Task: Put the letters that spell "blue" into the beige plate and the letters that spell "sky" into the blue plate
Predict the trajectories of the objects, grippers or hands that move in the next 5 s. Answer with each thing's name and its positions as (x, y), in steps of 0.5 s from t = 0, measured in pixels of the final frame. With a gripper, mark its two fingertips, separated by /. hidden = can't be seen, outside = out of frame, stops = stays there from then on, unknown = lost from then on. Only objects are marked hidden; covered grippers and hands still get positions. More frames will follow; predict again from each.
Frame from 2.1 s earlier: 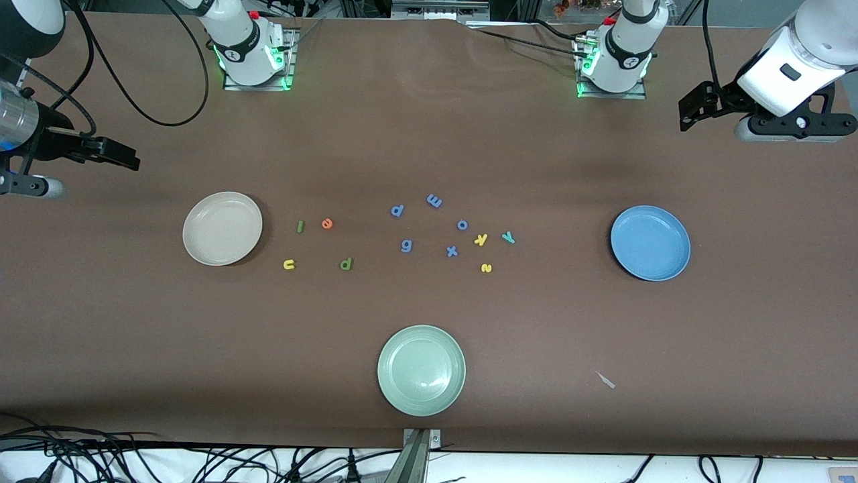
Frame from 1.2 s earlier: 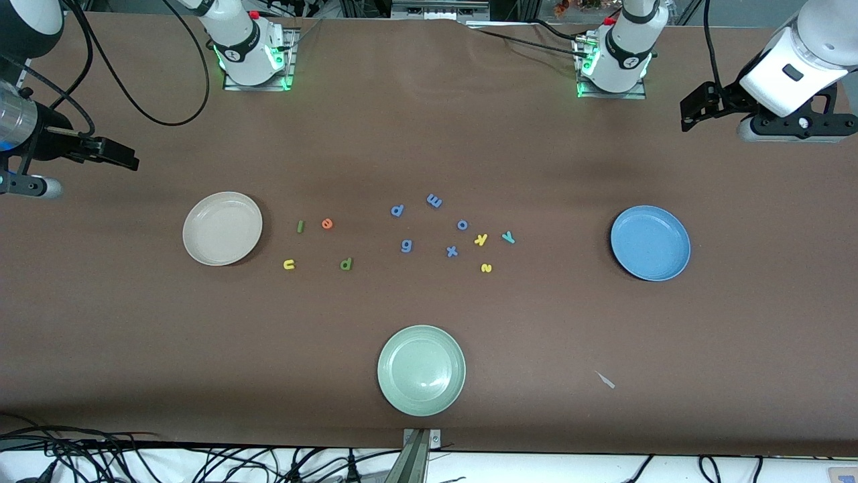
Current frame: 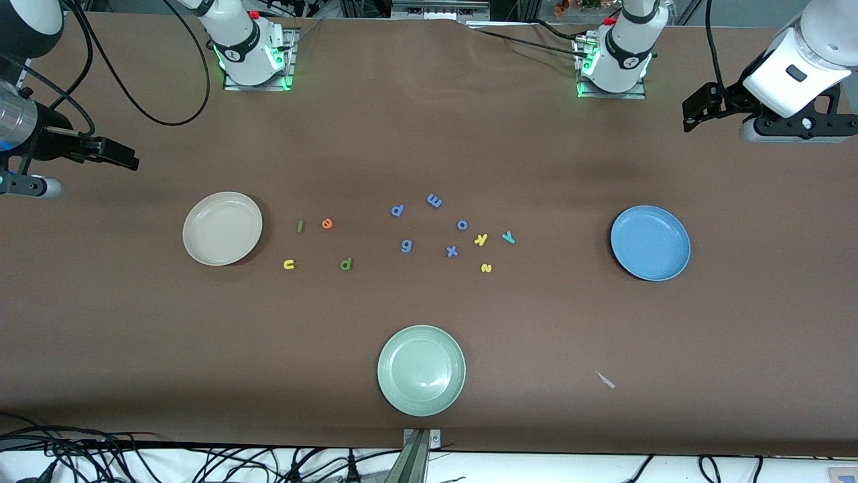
robot's right gripper: (87, 159)/(135, 165) (87, 159)/(135, 165) (87, 159)/(134, 166) (87, 159)/(134, 166) (87, 159)/(134, 166) (87, 159)/(134, 166) (87, 157)/(135, 164) (87, 157)/(135, 164) (88, 156)/(135, 163) (93, 163)/(141, 165) (174, 207)/(217, 205)

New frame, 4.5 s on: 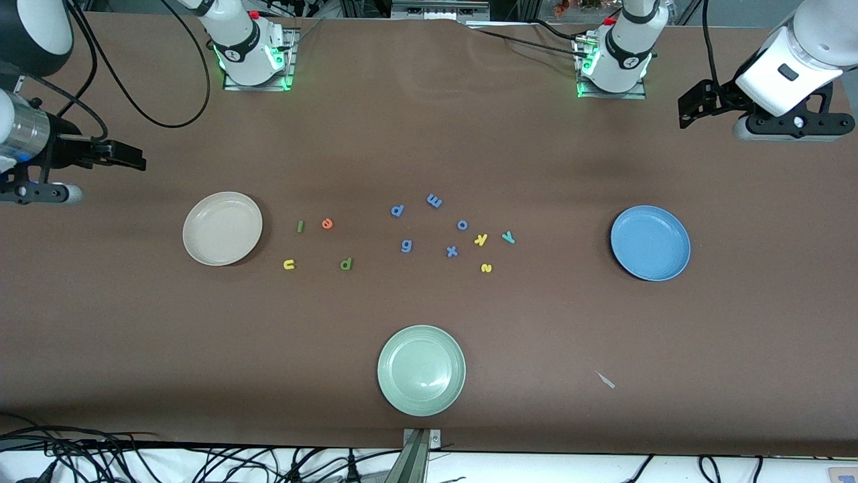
green letter l: (300, 227) hidden hidden hidden hidden hidden hidden hidden (239, 235) stops
robot's left gripper: (684, 119)/(739, 120) (684, 119)/(739, 119) (684, 118)/(739, 119) (672, 114)/(728, 117) (659, 120)/(713, 124) (603, 169)/(649, 177) (565, 191)/(605, 200) (539, 204)/(575, 213) (500, 221)/(532, 231) (496, 228)/(522, 236) (495, 231)/(517, 237)
robot's right gripper: (95, 165)/(143, 166) (182, 211)/(225, 210) (251, 238)/(287, 242) (274, 221)/(307, 227) (278, 220)/(308, 227) (294, 223)/(306, 225) (300, 223)/(303, 224) (270, 222)/(273, 222) (224, 225)/(230, 225) (245, 227)/(277, 231) (299, 227)/(332, 238)

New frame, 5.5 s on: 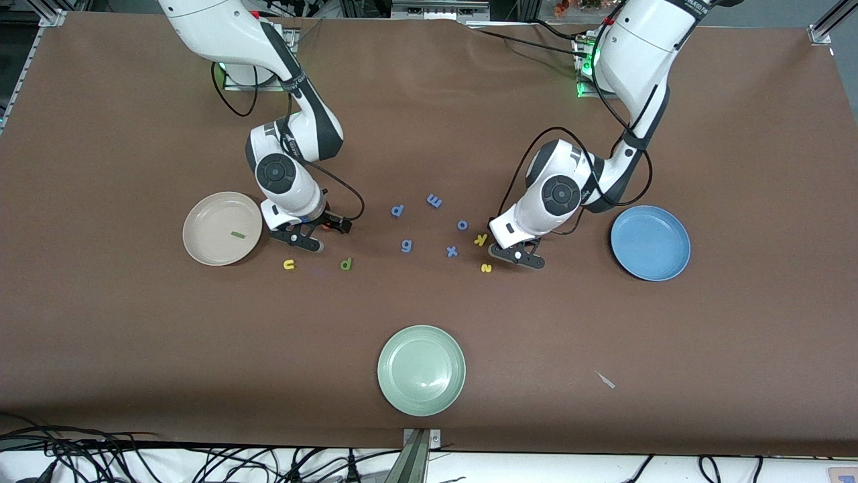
robot's left gripper: (502, 236)/(507, 238) (508, 240)/(513, 241) (561, 234)/(567, 236) (626, 222)/(631, 224) (622, 221)/(633, 227) (567, 222)/(581, 231) (483, 209)/(504, 222) (463, 217)/(480, 229) (470, 229)/(487, 240) stops
robot's right gripper: (311, 220)/(342, 230) (313, 217)/(341, 227) (317, 220)/(338, 227) (322, 222)/(335, 226) (324, 223)/(333, 226) (287, 224)/(297, 226) (225, 226)/(236, 227) (221, 230)/(254, 230) (258, 252)/(294, 246) (265, 266)/(301, 261) (273, 267)/(306, 262)

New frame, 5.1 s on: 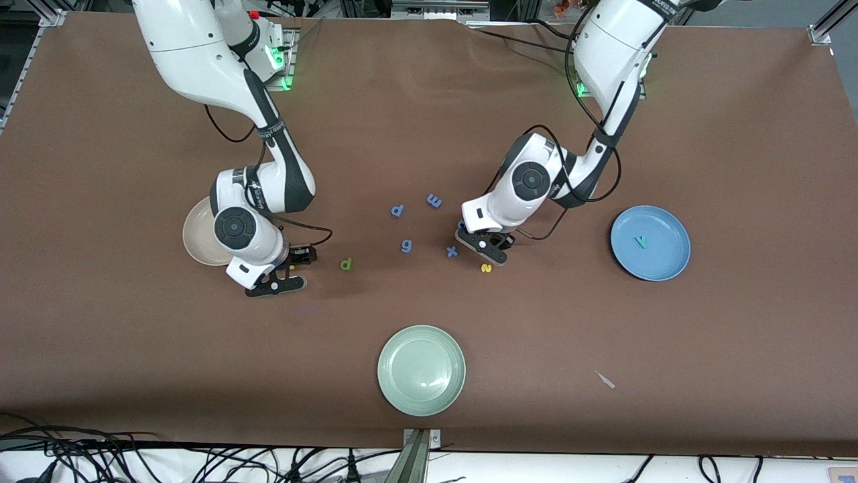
yellow letter u: (288, 264) (288, 264) (288, 264) hidden hidden hidden hidden hidden (241, 228) stops
robot's left gripper: (476, 235)/(484, 240) (535, 250)/(544, 255) (622, 228)/(630, 234) (626, 218)/(644, 232) (539, 222)/(558, 235) (479, 235)/(498, 248) (474, 250)/(492, 263) (475, 252)/(493, 266) stops
robot's right gripper: (274, 267)/(307, 261) (284, 267)/(301, 264) (287, 266)/(297, 265) (257, 255)/(267, 253) (224, 235)/(234, 232) (230, 237)/(261, 231) (281, 252)/(316, 247) (317, 259)/(351, 258) (326, 264)/(359, 264) (335, 263)/(356, 264) (344, 262)/(355, 263)

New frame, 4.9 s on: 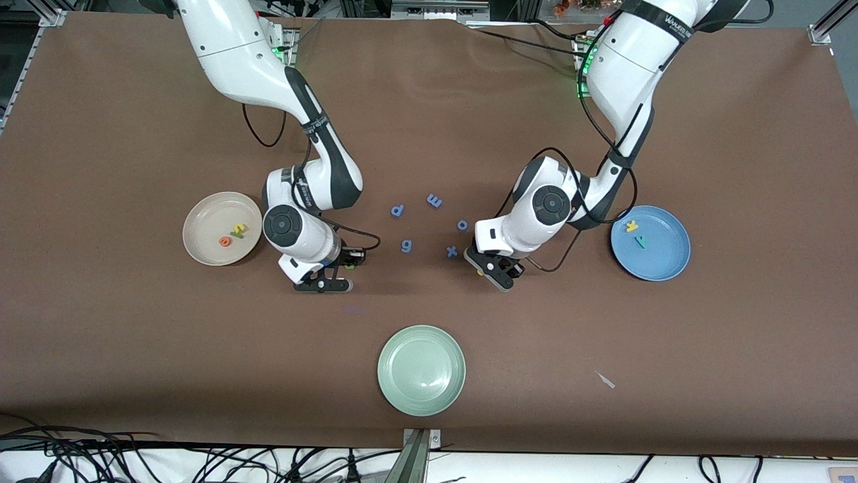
green letter b: (346, 264) hidden hidden hidden (238, 246) stops
robot's right gripper: (344, 263)/(354, 263) (336, 257)/(347, 257) (264, 250)/(275, 249) (223, 232)/(234, 230) (217, 233)/(247, 230) (216, 226)/(254, 224) (169, 213)/(214, 207) (118, 171)/(169, 162) (98, 162)/(151, 153) (83, 162)/(137, 156) (85, 162)/(138, 156)

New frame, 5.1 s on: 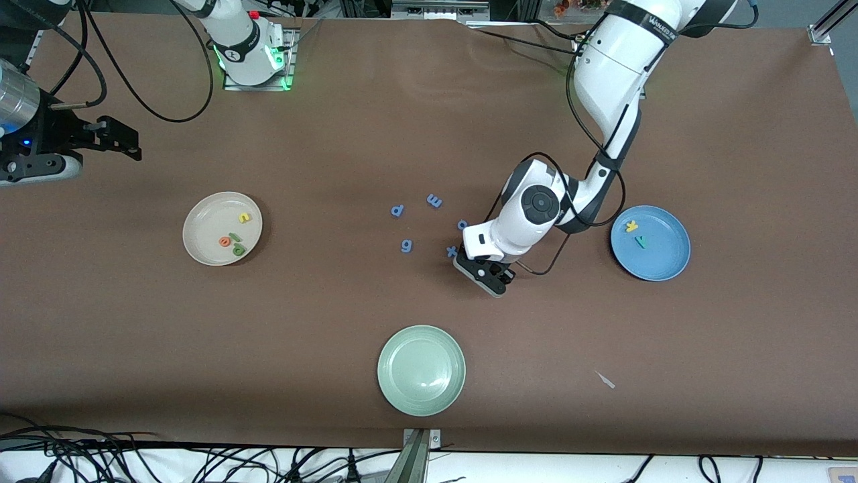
robot's left gripper: (466, 265)/(484, 279) (462, 261)/(479, 275) (463, 262)/(480, 276) (470, 268)/(478, 275) (490, 270)/(498, 277) (612, 240)/(621, 246) (643, 223)/(662, 236) (666, 198)/(702, 221) (718, 115)/(767, 139) (718, 110)/(773, 124) (713, 110)/(769, 123)

